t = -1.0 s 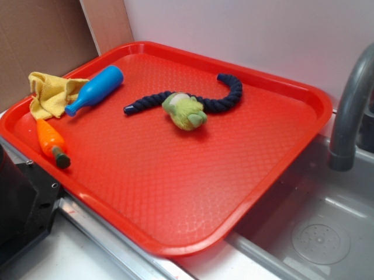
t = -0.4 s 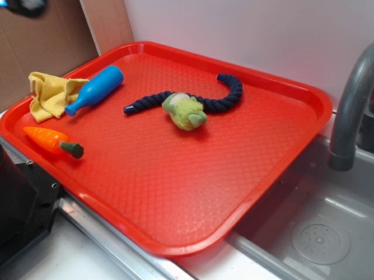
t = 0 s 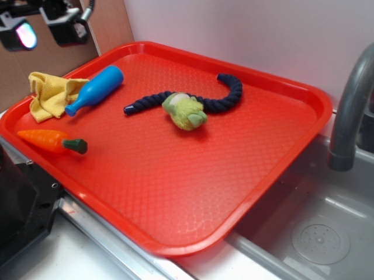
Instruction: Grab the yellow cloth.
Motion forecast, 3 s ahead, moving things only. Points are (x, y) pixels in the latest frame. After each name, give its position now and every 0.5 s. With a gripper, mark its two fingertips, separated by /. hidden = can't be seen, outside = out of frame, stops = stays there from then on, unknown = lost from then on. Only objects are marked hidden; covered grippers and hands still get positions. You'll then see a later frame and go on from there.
yellow cloth: (53, 95) (53, 95) (53, 95) (53, 95) (53, 95) (52, 97) (40, 87)
blue plastic bottle: (98, 89) (98, 89) (98, 89) (98, 89) (98, 89) (100, 89) (110, 89)
robot's right gripper: (32, 48)/(74, 44) outside/(26, 44) outside/(25, 44) (5, 77)/(50, 70) (27, 93)/(66, 82) (53, 97)/(73, 91) (33, 74)/(47, 72)

